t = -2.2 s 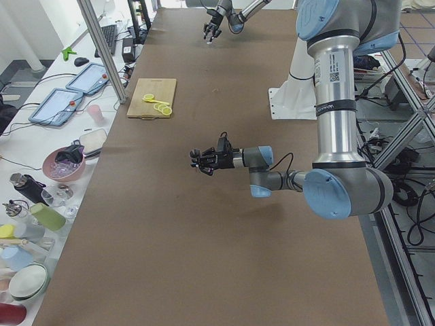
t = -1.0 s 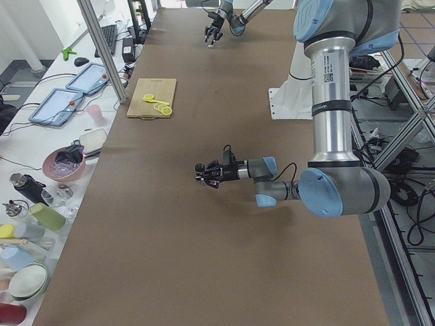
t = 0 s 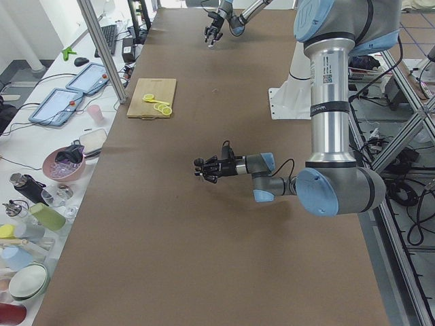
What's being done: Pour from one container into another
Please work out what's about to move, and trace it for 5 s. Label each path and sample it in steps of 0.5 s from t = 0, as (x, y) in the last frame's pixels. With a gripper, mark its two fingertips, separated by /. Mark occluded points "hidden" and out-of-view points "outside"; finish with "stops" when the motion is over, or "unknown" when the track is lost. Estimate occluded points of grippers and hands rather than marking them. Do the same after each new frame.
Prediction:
robot's left gripper: (195, 174)/(195, 170) (194, 172)/(194, 168) (193, 173)/(194, 170) (194, 173)/(194, 170) (194, 173)/(194, 170) (194, 173)/(194, 169) (194, 176)/(195, 167) (195, 178)/(197, 163) (195, 177)/(198, 162) (197, 175)/(199, 160) (202, 174)/(204, 159)
robot's right gripper: (211, 46)/(206, 44) (214, 46)/(205, 41) (214, 45)/(205, 41) (218, 41)/(208, 37) (223, 31)/(215, 27) (229, 24)/(223, 21) (229, 21)/(226, 17) (228, 23)/(226, 19) (225, 24)/(223, 21) (222, 25)/(219, 20) (221, 22)/(218, 17)

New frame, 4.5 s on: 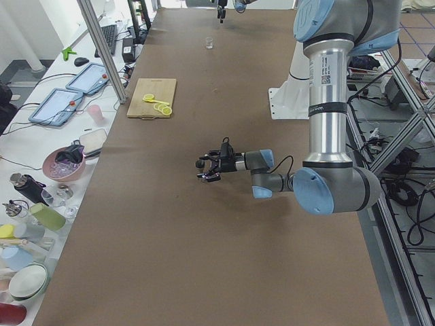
robot's left gripper: (197, 175)/(199, 160) (203, 174)/(205, 159) (211, 173)/(214, 157) (215, 168)/(218, 153) (215, 152)/(220, 138) (206, 140)/(214, 126) (189, 130)/(199, 118) (178, 132)/(190, 121) (172, 147)/(186, 137) (172, 166)/(187, 153) (165, 178)/(179, 163)
robot's right gripper: (222, 24)/(219, 20) (221, 21)/(218, 17) (220, 15)/(219, 11) (218, 9)/(218, 4) (222, 3)/outside (223, 4)/outside (223, 6)/(222, 1) (221, 6)/(220, 1) (220, 6)/(218, 0) (217, 7)/(216, 1) (217, 9)/(215, 2)

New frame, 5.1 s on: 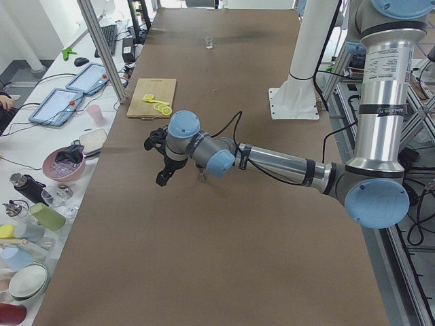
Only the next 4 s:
robot's left gripper: (164, 183)/(178, 167) (171, 207)/(183, 186) (190, 240)/(198, 215) (207, 244)/(208, 217) (207, 249)/(210, 222) stops
robot's right gripper: (217, 10)/(215, 4) (211, 18)/(209, 12) (214, 18)/(212, 12) (225, 15)/(225, 11) (226, 15)/(225, 9) (223, 16)/(221, 10) stops

